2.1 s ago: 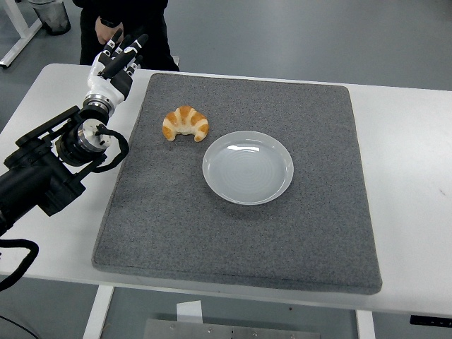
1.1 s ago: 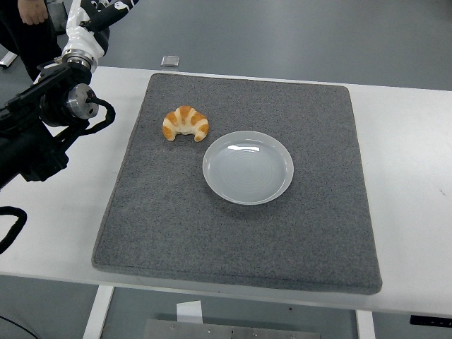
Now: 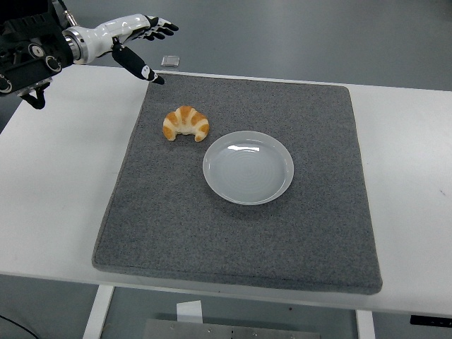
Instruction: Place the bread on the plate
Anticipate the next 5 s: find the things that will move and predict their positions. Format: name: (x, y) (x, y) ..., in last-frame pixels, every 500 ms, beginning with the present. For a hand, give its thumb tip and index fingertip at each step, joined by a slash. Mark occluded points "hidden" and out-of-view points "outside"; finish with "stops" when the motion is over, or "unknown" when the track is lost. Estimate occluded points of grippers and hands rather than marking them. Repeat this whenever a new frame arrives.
croissant: (186, 123) (186, 123) (186, 123) (186, 123) (186, 123) (186, 123) (186, 123) (186, 122) (189, 118) (196, 86) (201, 31)
black and white robot hand: (163, 82)/(177, 29) (169, 111)/(191, 65) (176, 124)/(191, 80) (186, 133)/(199, 91) (188, 137)/(200, 95) (190, 139)/(201, 102) (189, 137)/(200, 111) (190, 133)/(199, 112) (193, 129)/(203, 108) (200, 98)/(211, 76) (205, 45)/(218, 20)

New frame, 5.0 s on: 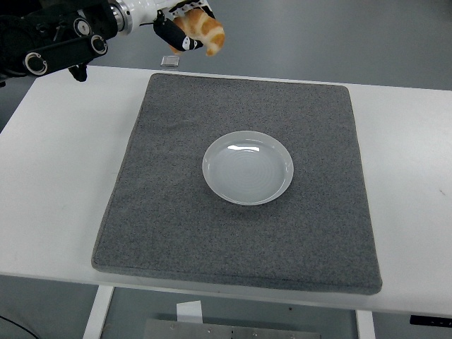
croissant: (198, 30) (263, 43) (310, 86) (292, 121) (265, 143) (244, 154) (242, 162) stops
black and white robot hand: (202, 45)/(215, 19) (265, 57)/(286, 33) (308, 101)/(336, 79) (289, 134)/(317, 116) (262, 153)/(288, 139) (241, 163)/(265, 150) (240, 171)/(263, 158) (242, 174)/(265, 161) (243, 174)/(267, 158) (245, 174)/(278, 143) (254, 153)/(288, 103)

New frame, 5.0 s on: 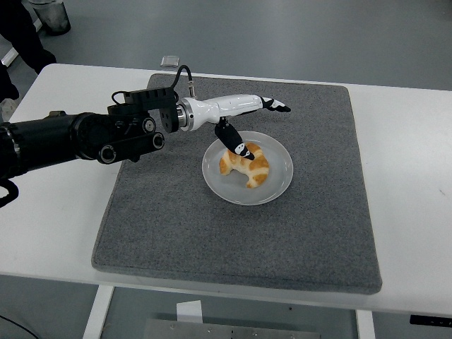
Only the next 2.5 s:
black and white robot hand: (254, 158)/(290, 110) (255, 94)/(270, 32) (203, 36)/(185, 9) (152, 17)/(121, 5) (134, 23)/(109, 18) (136, 28)/(112, 25)

